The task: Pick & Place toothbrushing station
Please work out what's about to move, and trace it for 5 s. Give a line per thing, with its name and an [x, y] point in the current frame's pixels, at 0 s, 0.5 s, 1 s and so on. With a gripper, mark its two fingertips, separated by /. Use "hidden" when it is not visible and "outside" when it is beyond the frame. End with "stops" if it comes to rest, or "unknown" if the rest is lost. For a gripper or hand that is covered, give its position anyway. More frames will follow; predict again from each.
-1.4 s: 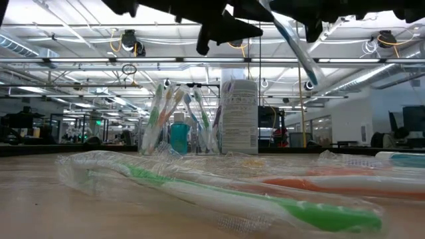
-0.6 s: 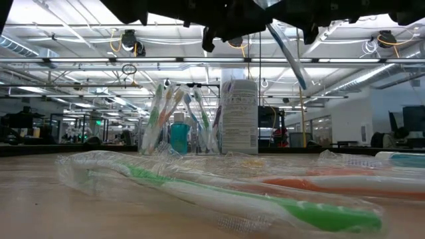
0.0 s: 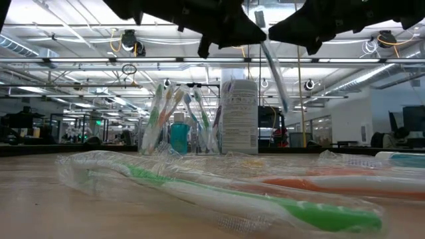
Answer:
wrapped blue toothbrush: [271, 60] [225, 80] [179, 100] [152, 113] [153, 115] [156, 116] [159, 116] [163, 116] stops
robot's left gripper: [263, 37]/[264, 36] [190, 26]/[190, 26] [157, 67]/[158, 66] [151, 98]/[156, 96] [151, 100]/[158, 98] [152, 89]/[165, 86] [180, 62]/[190, 50] [215, 51]/[219, 31] [208, 99]/[184, 85] [215, 45]/[170, 2] [153, 146]/[104, 148]
robot's right gripper: [271, 31]/[271, 35] [277, 51]/[276, 55] [279, 56]/[279, 61] [276, 54]/[276, 59] [274, 57]/[274, 62] [274, 57]/[274, 62] [289, 74]/[287, 80] [290, 74]/[288, 81] [290, 74]/[288, 80] [286, 68]/[284, 74] [282, 60]/[280, 67]

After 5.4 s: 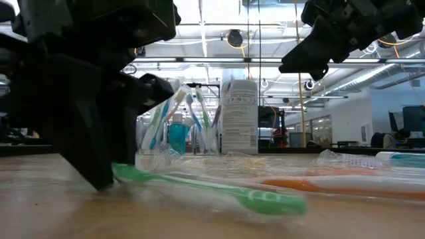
wrapped green toothbrush: [196, 190] [276, 42] [290, 36] [292, 38] [288, 28] [283, 17] [271, 18] [261, 20] [251, 23] [242, 26] [225, 40]
robot's left gripper: [127, 182]/[108, 187] [217, 45]/[214, 48] [249, 22]/[248, 24] [255, 21]/[251, 26] [263, 21]/[259, 26] [258, 10]/[254, 17] outside/[249, 1] outside outside outside outside
robot's right gripper: [283, 62]/[281, 69] [276, 48]/[275, 57] [270, 31]/[265, 47] [264, 19]/[259, 35] [262, 22]/[260, 28] [260, 20]/[260, 20] [254, 10]/[254, 10] outside [257, 20]/[257, 20] [248, 29]/[248, 29] [235, 32]/[235, 32]

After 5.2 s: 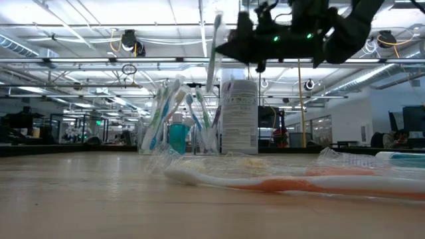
wrapped green toothbrush: [214, 52] [211, 106] [209, 114] stops
small teal mouthwash bottle: [404, 159] [404, 159] [404, 159] [404, 159] [404, 159] [404, 159] [403, 159] [402, 159] [395, 154] [360, 130] [325, 105]
robot's right gripper: [219, 49]/[219, 49] [216, 96]/[216, 96] [215, 113]/[215, 113] [214, 112]/[217, 114] [259, 111]/[261, 112] [356, 123]/[359, 128] [383, 147]/[388, 156] [390, 145]/[394, 157] [382, 152]/[386, 163] [381, 164]/[380, 175] [374, 156]/[370, 165]

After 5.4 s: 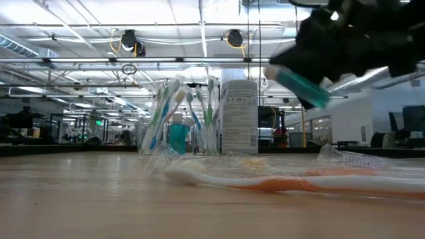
small teal mouthwash bottle: [297, 86] [297, 92] [296, 98] [293, 98] [288, 97] [293, 108] [290, 107] [288, 103] [279, 75] [275, 57] [272, 60]
robot's left gripper: outside outside [253, 40]/[267, 29] [255, 55]/[271, 35] [257, 62]/[274, 42] [265, 91]/[283, 71] [254, 92]/[270, 74] [251, 90]/[269, 72] [258, 81]/[276, 63] [270, 66]/[287, 47] [275, 64]/[284, 54]
robot's right gripper: [272, 65]/[269, 74] [263, 73]/[260, 81] [270, 80]/[266, 88] [267, 76]/[263, 84] [263, 78]/[260, 86] [265, 86]/[263, 94] [266, 93]/[264, 100] [264, 88]/[262, 96] [258, 57]/[256, 66] [258, 30]/[254, 39] [257, 33]/[253, 44]

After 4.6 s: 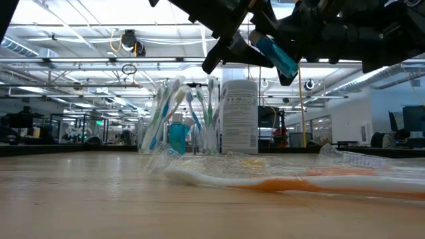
small teal mouthwash bottle: [274, 54] [271, 62] [260, 71] [237, 82] [214, 93] [191, 84] [190, 102] [190, 110] [190, 115] [188, 127] [188, 134]
robot's left gripper: [273, 63]/[289, 43] [275, 64]/[282, 56] [268, 73]/[277, 63] [258, 84]/[268, 75] [219, 102]/[227, 98] [190, 87]/[198, 86] [188, 106]/[196, 106] [189, 114]/[197, 114] [189, 114]/[196, 114] [186, 118]/[198, 119] [189, 108]/[202, 105]
robot's right gripper: [258, 31]/[254, 40] [257, 33]/[253, 45] [256, 44]/[252, 55] [257, 57]/[254, 67] [263, 93]/[261, 101] stops

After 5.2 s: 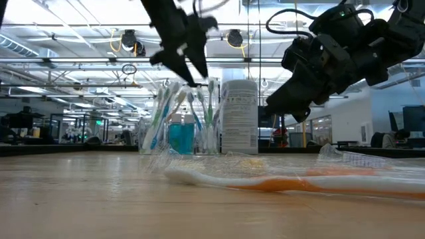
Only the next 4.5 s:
wrapped orange and white toothbrush: [296, 182] [296, 182] [296, 182] [299, 180] [290, 169] [227, 125] [165, 82] [153, 88] [153, 108] [144, 113]
robot's left gripper: [193, 86]/[206, 80] [221, 47]/[232, 27] [206, 138]/[198, 136] [199, 175]/[194, 190] [200, 170]/[197, 174] [162, 60]/[161, 60] [143, 44]/[142, 44] [141, 58]/[140, 58] [159, 81]/[153, 82] [158, 89]/[142, 95]
robot's right gripper: [268, 101]/[266, 108] [279, 114]/[276, 121] [277, 111]/[274, 119] [277, 110]/[274, 119] [276, 110]/[274, 118] [276, 109]/[273, 116] [276, 109]/[273, 116] [276, 109]/[273, 116] [276, 109]/[272, 115] [275, 109]/[271, 113]

